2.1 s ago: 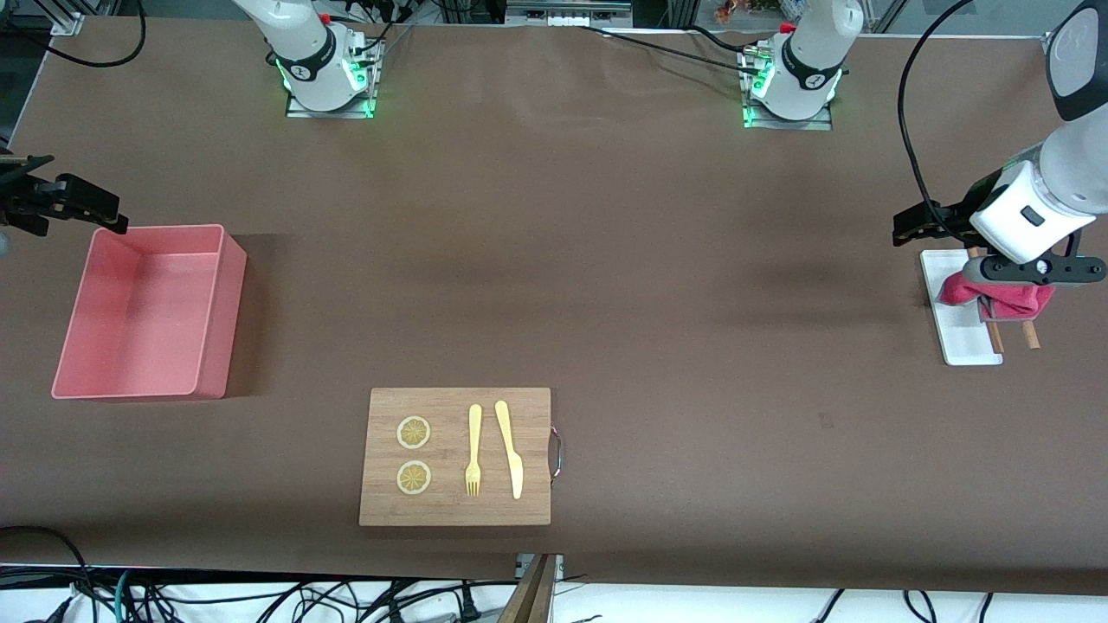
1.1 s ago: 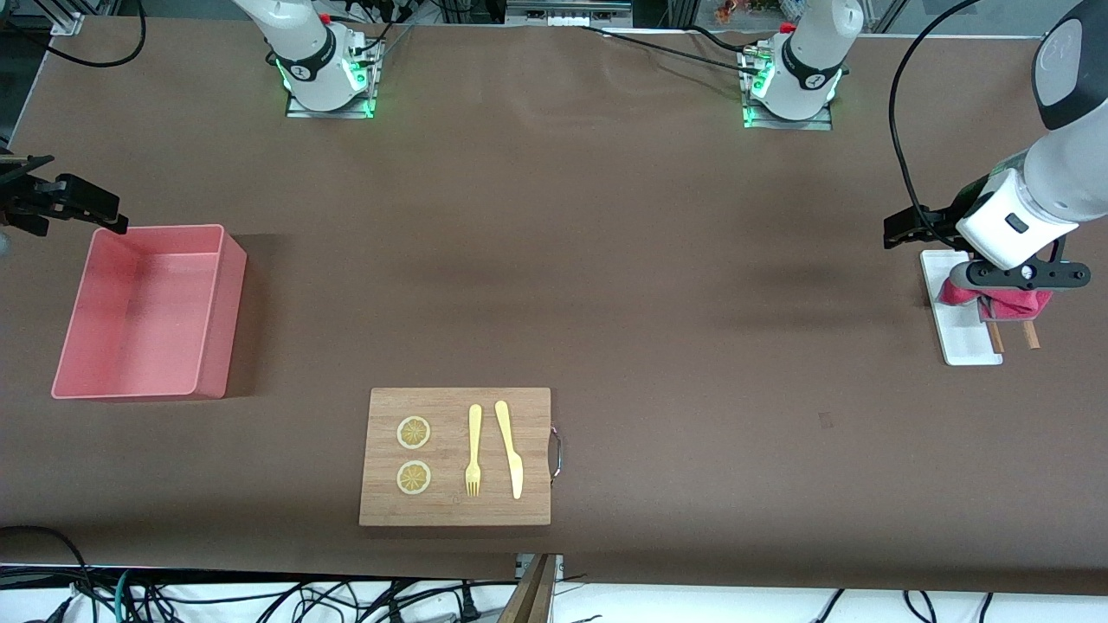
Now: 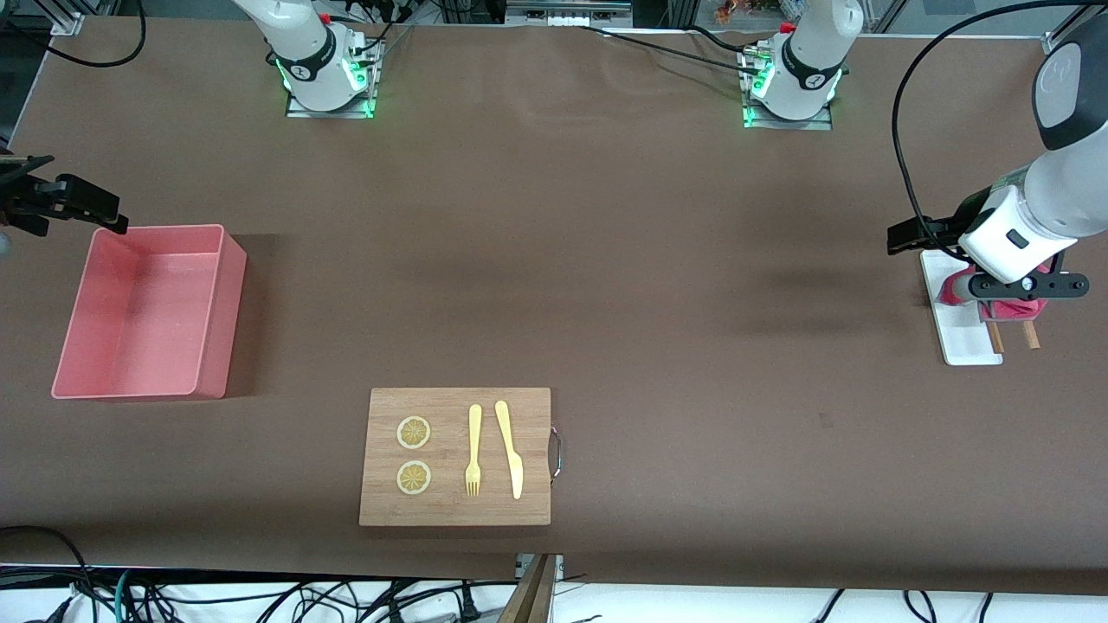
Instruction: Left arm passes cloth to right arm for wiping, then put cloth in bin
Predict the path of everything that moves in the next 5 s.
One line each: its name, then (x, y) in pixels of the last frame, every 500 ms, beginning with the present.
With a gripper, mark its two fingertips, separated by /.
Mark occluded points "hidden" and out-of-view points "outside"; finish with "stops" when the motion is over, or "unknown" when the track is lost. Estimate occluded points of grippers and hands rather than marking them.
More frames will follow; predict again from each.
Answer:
pink cloth: (994, 287) (994, 287) (994, 287) (994, 287) (994, 287) (994, 287) (985, 288) (888, 297) (789, 305) (573, 263) (448, 243)
robot's left gripper: (892, 247)/(955, 247) (959, 276)/(1017, 287) (991, 280)/(1043, 305) (999, 286)/(1045, 311) (998, 294)/(1036, 314) (1007, 294)/(1036, 309) (1019, 302)/(1027, 307) (992, 317)/(994, 319) (820, 310)/(821, 311) (580, 262)/(582, 262) (451, 235)/(453, 234)
robot's right gripper: (48, 229)/(122, 228) (48, 229)/(122, 228) (49, 229)/(122, 228) (48, 229)/(122, 228) (48, 229)/(122, 228) (48, 229)/(122, 228) (49, 229)/(122, 228) (48, 229)/(122, 228) (57, 240)/(129, 238) (85, 256)/(152, 254) (141, 250)/(193, 269)

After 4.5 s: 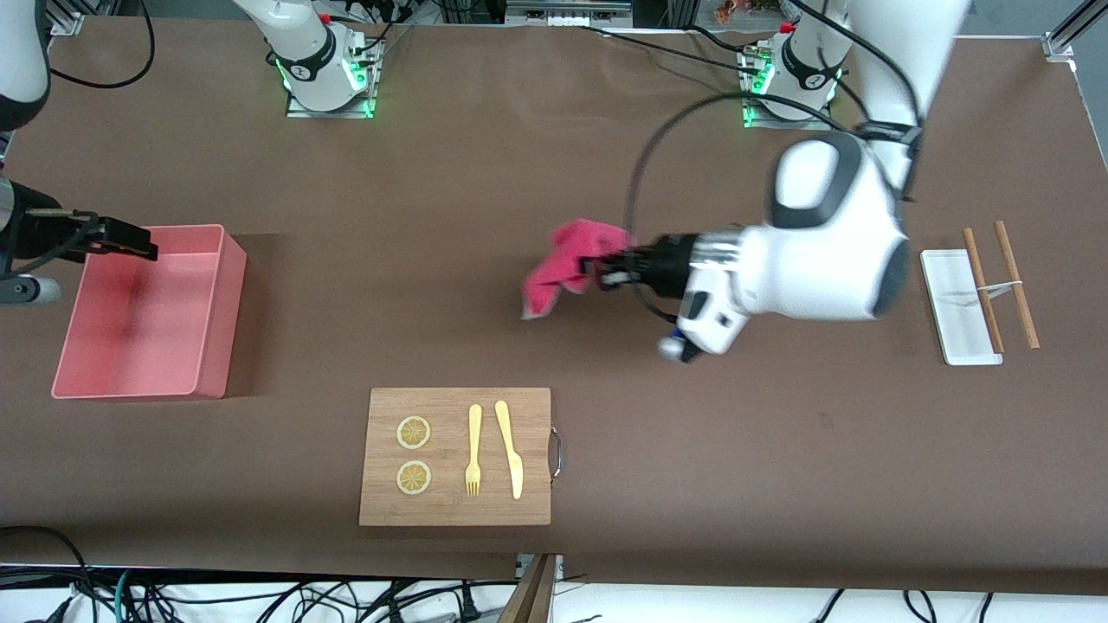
pink cloth: (571, 263) (447, 243) (450, 247) (456, 251) (459, 253) (460, 253) (460, 266) (460, 292) (460, 317) (483, 305) (508, 288)
robot's left gripper: (579, 262)/(581, 262) (451, 235)/(453, 234) (458, 248)/(460, 247) (458, 248)/(460, 247) (458, 248)/(460, 247) (459, 249)/(460, 248) (458, 250)/(461, 248) (457, 254)/(465, 247) (462, 265)/(478, 251) (523, 285)/(560, 256) (675, 290)/(717, 256)
robot's right gripper: (86, 256)/(152, 254) (141, 250)/(193, 269) (222, 257)/(260, 290) (335, 292)/(370, 330) (384, 302)/(412, 344) (422, 291)/(449, 334) (450, 295)/(465, 319) (458, 307)/(458, 308) (454, 309)/(455, 310) (444, 300)/(445, 301) (481, 274)/(482, 274)

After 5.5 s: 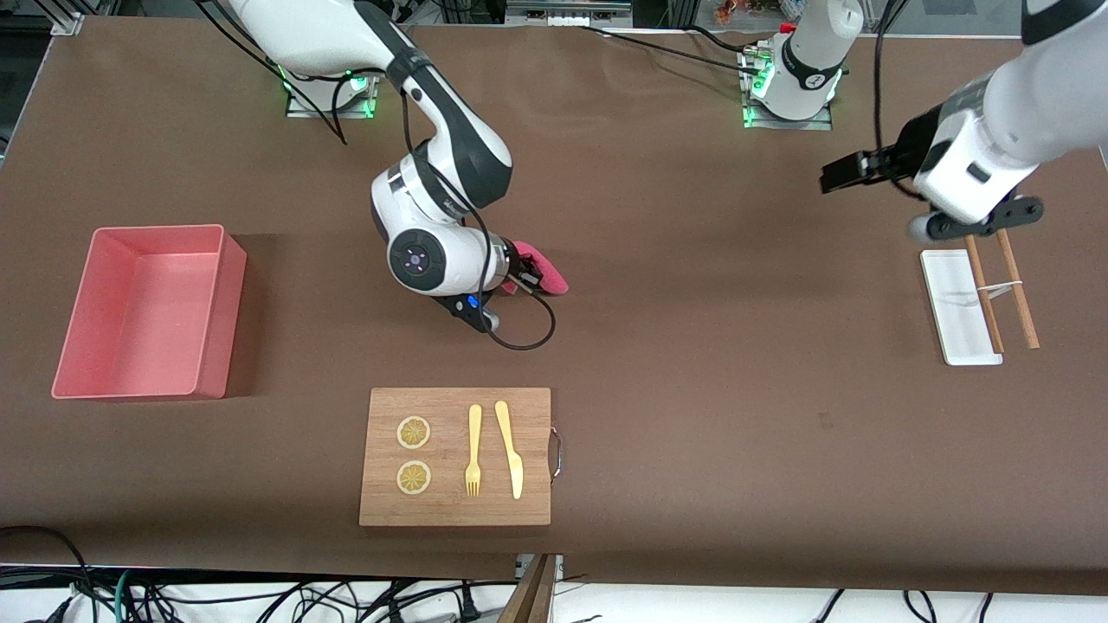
pink cloth: (535, 270) (520, 271) (451, 284) (371, 298) (351, 302) (382, 307) (449, 307) (505, 309) (525, 307) (519, 302) (451, 304)
robot's left gripper: (821, 187)/(883, 175) (865, 190)/(925, 183) (893, 218)/(958, 218) (892, 224)/(957, 224) (905, 231)/(969, 229) (911, 249)/(975, 246) (912, 261)/(976, 259) (909, 268)/(973, 265) stops
robot's right gripper: (524, 261)/(524, 262) (505, 278)/(506, 278) (408, 315)/(409, 315) (334, 314)/(335, 315) (310, 319)/(311, 319) (380, 322)/(381, 322) (474, 317)/(475, 318) (525, 315)/(526, 316) (562, 303)/(563, 304) (506, 302)/(507, 302) (410, 316)/(411, 317)

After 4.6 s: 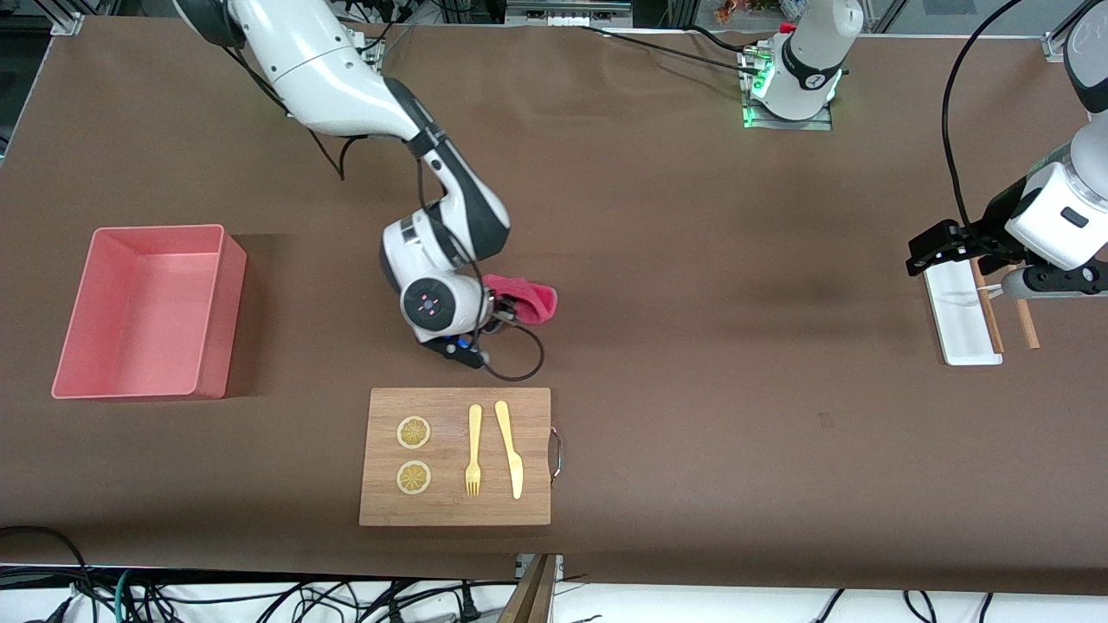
pink cloth: (518, 301) (438, 304) (379, 320) (306, 320) (193, 275) (119, 277) (150, 296) (164, 311) (160, 318) stops
robot's right gripper: (491, 304)/(492, 304) (396, 320)/(397, 320) (319, 330)/(320, 330) (276, 314)/(277, 314) (149, 271)/(150, 271) (77, 272)/(78, 272) (121, 297)/(123, 297) (121, 310)/(148, 304) (83, 324)/(137, 311) (68, 290)/(130, 282) (81, 232)/(152, 226)

